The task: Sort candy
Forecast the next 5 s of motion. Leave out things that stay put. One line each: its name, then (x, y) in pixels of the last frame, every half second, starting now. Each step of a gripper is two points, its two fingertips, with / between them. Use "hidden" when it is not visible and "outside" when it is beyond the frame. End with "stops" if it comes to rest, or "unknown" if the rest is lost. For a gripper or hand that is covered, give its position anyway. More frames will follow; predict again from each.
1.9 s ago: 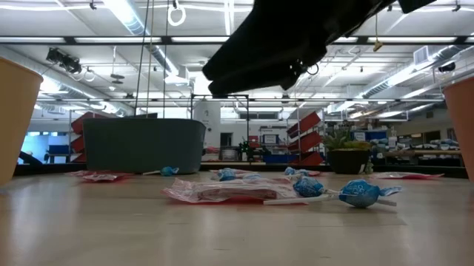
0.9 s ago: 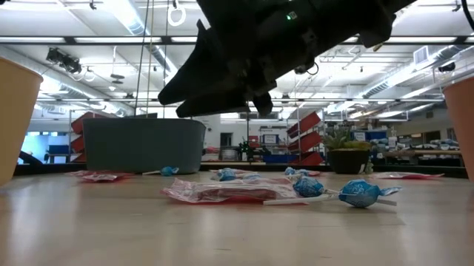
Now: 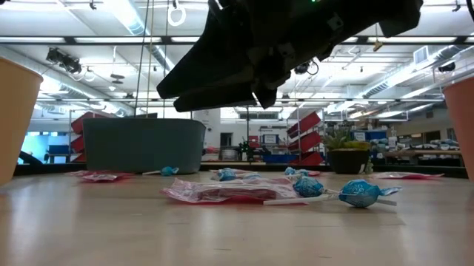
red candy packet: (233, 192) (233, 192) (233, 192) (238, 193) (240, 191) (236, 187) (231, 184) (220, 177) (203, 158) (164, 114) (116, 35)
robot's right gripper: (164, 96)/(178, 107) (188, 122)/(197, 126) (219, 155)/(222, 150) (230, 196)/(232, 186) (236, 201)/(238, 190) (234, 196)/(235, 192) (228, 191)/(228, 190) (218, 182)/(218, 181) (200, 164)/(200, 163) (160, 118)/(161, 118) (108, 26)/(110, 27)

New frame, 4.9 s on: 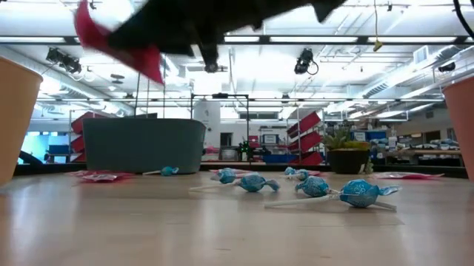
red candy packet: (118, 44) (112, 12) (117, 1) (118, 1) (118, 1) hidden hidden (58, 1) (39, 11) (19, 20) (4, 28)
robot's right gripper: (113, 41)/(115, 42) (102, 1)/(104, 3) outside outside outside outside outside outside outside outside outside

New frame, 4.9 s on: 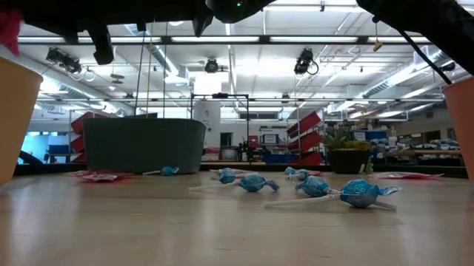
robot's right gripper: outside outside outside (107, 52)/(113, 55) (116, 121)/(122, 122) (109, 125)/(118, 127) (111, 120)/(121, 122) (110, 108)/(119, 110) (107, 124)/(115, 126) (100, 160)/(113, 160) (101, 175)/(120, 173)

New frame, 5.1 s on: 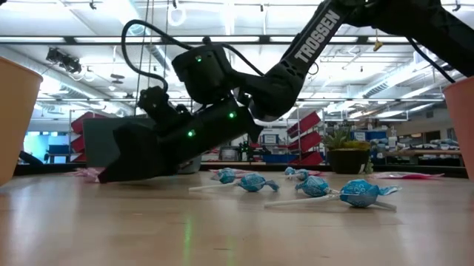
red candy packet: (99, 176) (108, 170) (117, 165) (122, 177) (122, 177) (109, 178) (110, 180) (115, 182) stops
robot's right gripper: (103, 178)/(121, 176) (113, 180)/(121, 178) (117, 159)/(117, 159) (121, 99)/(121, 99) (124, 148)/(124, 148) (109, 173)/(109, 173) (112, 185)/(112, 185) (118, 143)/(118, 143) (109, 135)/(126, 137) (112, 144)/(142, 153) (112, 147)/(141, 155)

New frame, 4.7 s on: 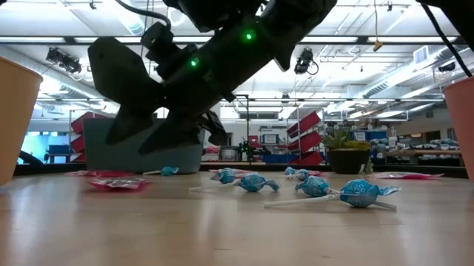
red candy packet: (118, 183) (118, 183) (121, 183) (130, 183) (138, 183) (140, 183) (144, 182) (141, 179) (137, 178) (129, 153) (98, 80)
robot's right gripper: (111, 141)/(139, 150) (98, 154)/(128, 161) (103, 156)/(132, 160) (128, 185)/(149, 176) (131, 164)/(144, 151) (121, 154)/(145, 154) (127, 185)/(153, 185) (138, 201)/(150, 198) (132, 196)/(136, 195) (127, 155)/(132, 154) (97, 88)/(101, 90)

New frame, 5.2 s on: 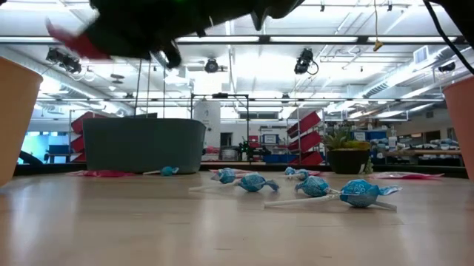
red candy packet: (80, 42) (73, 1) hidden hidden (50, 15) (39, 22) (41, 17) (41, 9) (23, 27) (4, 46) hidden
robot's right gripper: (75, 40)/(80, 43) outside outside outside/(58, 0) (40, 10)/(45, 17) (30, 17)/(36, 22) outside outside/(34, 0) outside outside outside

